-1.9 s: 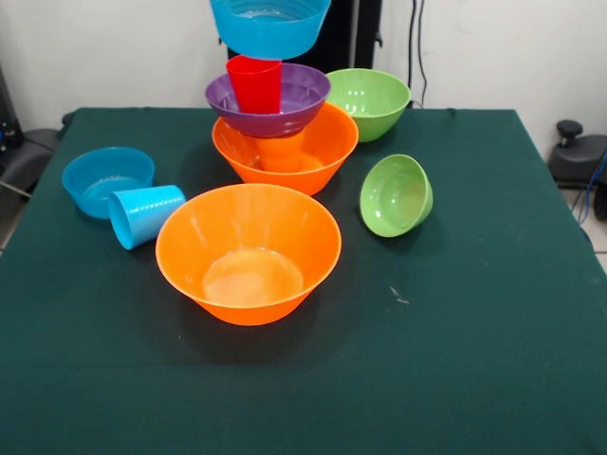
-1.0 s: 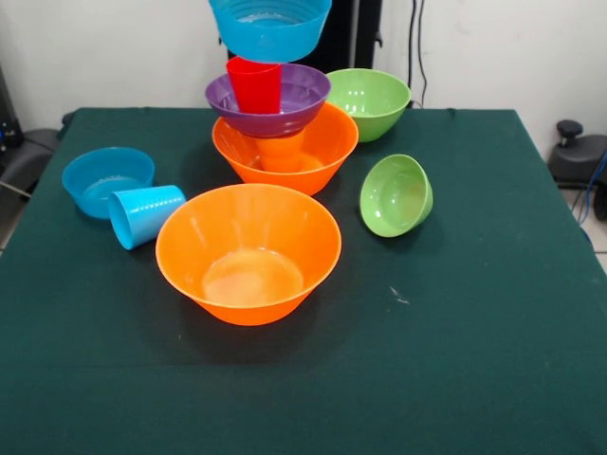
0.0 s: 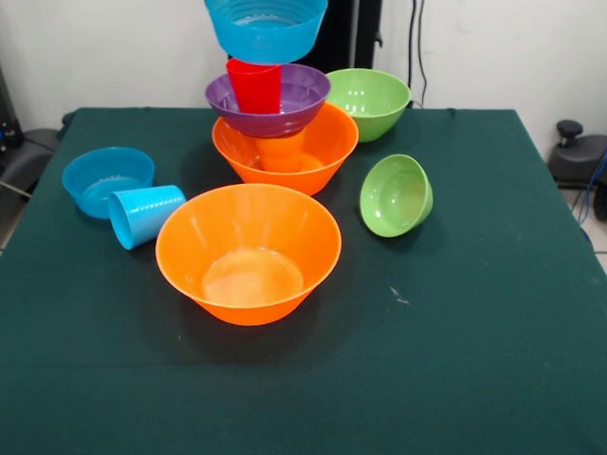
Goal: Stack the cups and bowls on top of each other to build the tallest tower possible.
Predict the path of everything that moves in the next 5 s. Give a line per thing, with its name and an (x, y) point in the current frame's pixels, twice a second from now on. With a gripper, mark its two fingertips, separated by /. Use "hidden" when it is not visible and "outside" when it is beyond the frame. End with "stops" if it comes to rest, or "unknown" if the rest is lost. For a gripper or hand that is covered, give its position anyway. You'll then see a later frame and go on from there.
translucent blue bowl: (266, 20) (266, 20) (268, 21) (269, 22) (270, 24) (268, 27) (270, 32) (274, 32) (278, 30) (275, 25) (274, 22)
gripper: outside outside (226, 1)/(226, 1) (227, 3)/(227, 3) (228, 4)/(228, 4) (226, 8)/(226, 8) (229, 15)/(229, 15) (233, 15)/(233, 15) (238, 13)/(238, 13) (233, 8)/(233, 8) (233, 5)/(233, 5)

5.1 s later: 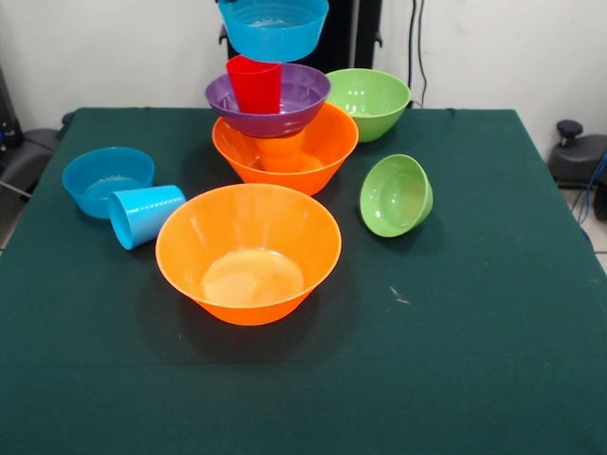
translucent blue bowl: (273, 21) (273, 21) (270, 20) (252, 15) (253, 16) (267, 24) (270, 28) (272, 29) (271, 29) (265, 29) (258, 29)
gripper: (233, 5)/(233, 5) (233, 5)/(233, 5) (231, 4)/(231, 4) outside outside (227, 6)/(227, 6) (232, 11)/(232, 11) (234, 12)/(234, 12) (233, 12)/(233, 12) (230, 12)/(230, 12) (220, 11)/(220, 11)

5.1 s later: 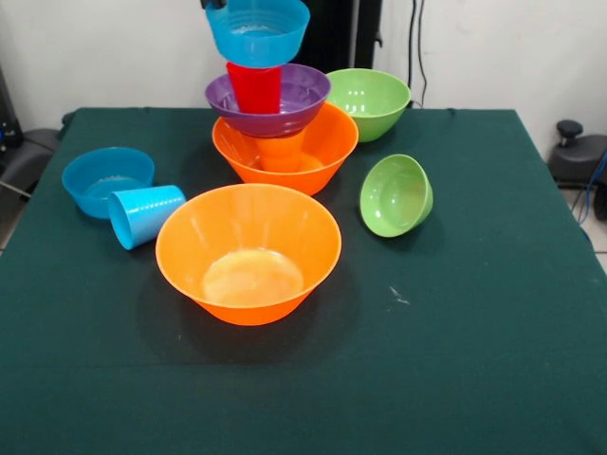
translucent blue bowl: (257, 29) (267, 37) (271, 41) (264, 41) (256, 40) (250, 44) (249, 46) (250, 47) (259, 45) (267, 43) (273, 39)
gripper: (221, 11)/(221, 11) (231, 21)/(231, 21) (235, 26)/(235, 26) (230, 25)/(230, 25) (220, 25)/(220, 25) (215, 27)/(215, 27) (214, 29)/(214, 29) (211, 30)/(211, 30) (224, 29)/(224, 29) (233, 27)/(233, 27) (239, 23)/(239, 23)

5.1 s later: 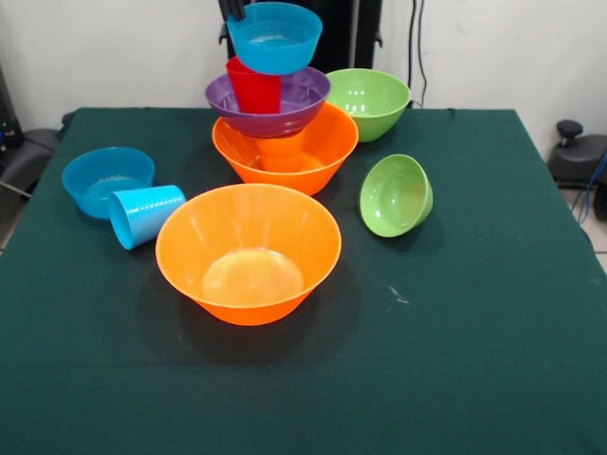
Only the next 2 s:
translucent blue bowl: (274, 38) (271, 34) (264, 32) stops
gripper: (240, 22)/(240, 22) (239, 18)/(239, 18) (231, 15)/(231, 15) (222, 14)/(222, 14) (232, 15)/(232, 15)

